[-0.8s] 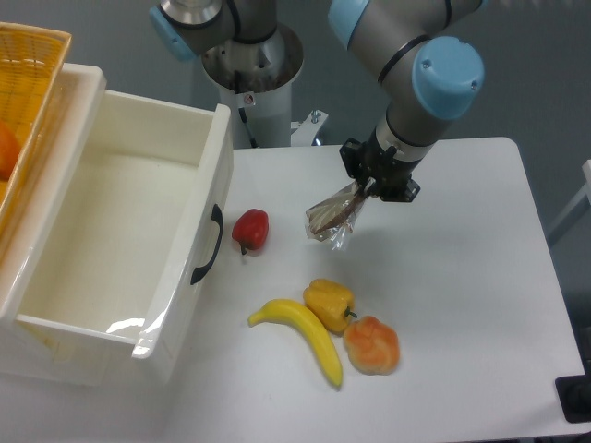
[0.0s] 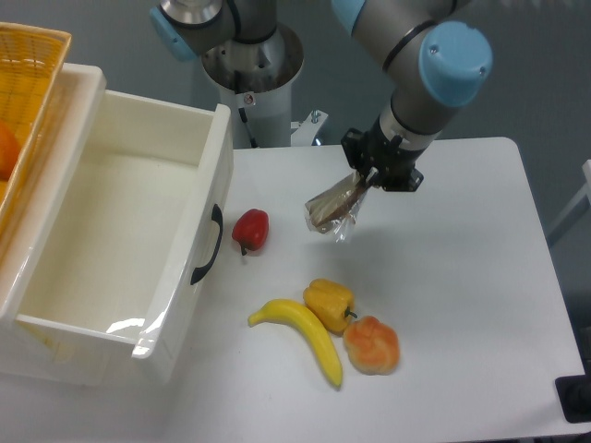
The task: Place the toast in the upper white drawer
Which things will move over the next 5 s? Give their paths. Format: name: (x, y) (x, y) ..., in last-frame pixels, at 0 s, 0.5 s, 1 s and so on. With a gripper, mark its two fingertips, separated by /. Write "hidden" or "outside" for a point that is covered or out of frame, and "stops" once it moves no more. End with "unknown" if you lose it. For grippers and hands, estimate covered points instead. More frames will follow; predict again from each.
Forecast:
toast slice in clear plastic wrap: (334, 205) (304, 156) (273, 113) (260, 94) (256, 87) (234, 91) (204, 116) (167, 155) (143, 169) (127, 178) (119, 185)
gripper: (368, 190)/(368, 190) (346, 141)/(346, 141) (307, 87)/(307, 87) (280, 65)/(280, 65) (289, 52)/(289, 52) (270, 54)/(270, 54) (232, 86)/(232, 86) (195, 125)/(195, 125) (176, 143)/(176, 143) (158, 146)/(158, 146) (149, 158)/(149, 158)

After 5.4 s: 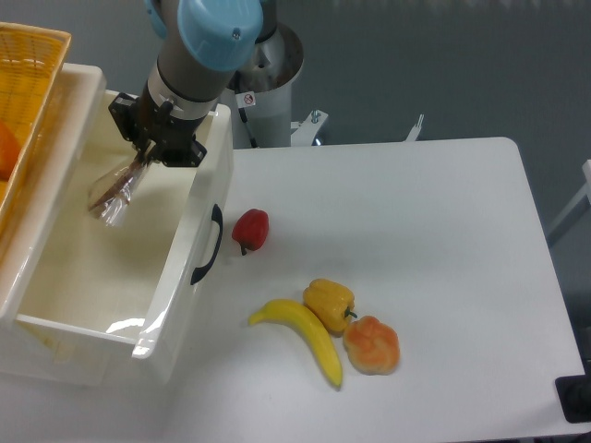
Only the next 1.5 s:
toast slice in clear plastic wrap: (115, 191) (131, 211) (143, 226) (143, 226)
gripper: (148, 162)/(148, 162) (165, 176)/(133, 156) (171, 178)/(133, 154) (236, 181)/(177, 150)

